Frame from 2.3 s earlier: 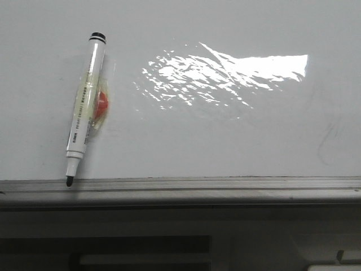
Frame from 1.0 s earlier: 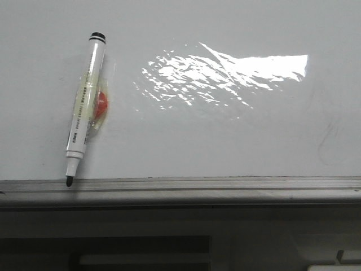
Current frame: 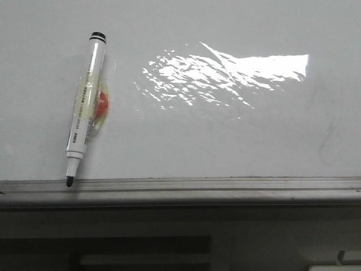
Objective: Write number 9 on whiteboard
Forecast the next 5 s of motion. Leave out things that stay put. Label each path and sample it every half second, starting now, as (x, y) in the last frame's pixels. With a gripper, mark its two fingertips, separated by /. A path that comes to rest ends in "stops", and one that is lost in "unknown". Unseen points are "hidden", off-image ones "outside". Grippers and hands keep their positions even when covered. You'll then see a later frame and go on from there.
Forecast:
white marker with taped red magnet: (85, 107) (85, 107) (85, 107) (85, 107) (85, 107) (85, 107) (91, 106) (112, 107) (145, 109) (153, 109) (152, 105)
left gripper: outside outside outside outside outside (103, 145)/(69, 134) (98, 145)/(68, 136) (108, 151)/(83, 137) (131, 162)/(112, 139) (138, 166)/(120, 139) (137, 165)/(117, 135)
right gripper: outside outside outside outside outside outside outside outside (183, 51)/(227, 56) (171, 64)/(210, 70) (157, 80)/(191, 85)

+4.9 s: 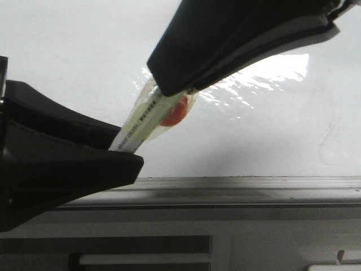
white marker with taped red magnet: (151, 109) (156, 78) (160, 47) (165, 16) (184, 22) (166, 57) (146, 76) (135, 74) (119, 72) (68, 73) (70, 96)
left gripper: (140, 168)/(121, 139) (118, 142)/(98, 115) (95, 116)/(74, 90) (73, 90)/(51, 66) (76, 99)/(55, 72) (88, 119)/(67, 89) (107, 137)/(87, 104) (118, 141)/(98, 113) (108, 135)/(86, 115) (74, 122)/(41, 106) (80, 139)/(36, 95)
right gripper: (157, 80)/(191, 85) outside outside outside outside outside (143, 42)/(177, 51) (131, 40)/(167, 51) (124, 37)/(167, 51) (106, 31)/(174, 53) (106, 31)/(174, 53)

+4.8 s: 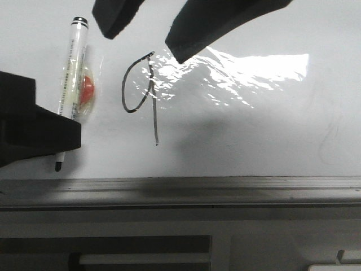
white marker with taped red magnet: (71, 93) (69, 99) (57, 112) stops
left gripper: (80, 136)/(36, 95) (81, 142)/(37, 96) (81, 143)/(37, 93) (71, 109)/(32, 88) (52, 64)/(27, 86) outside outside outside outside outside outside
right gripper: (106, 31)/(174, 53) (106, 31)/(174, 53) (106, 31)/(174, 53) (121, 27)/(168, 43) (191, 21)/(204, 27) (284, 23)/(293, 26) outside outside outside outside outside

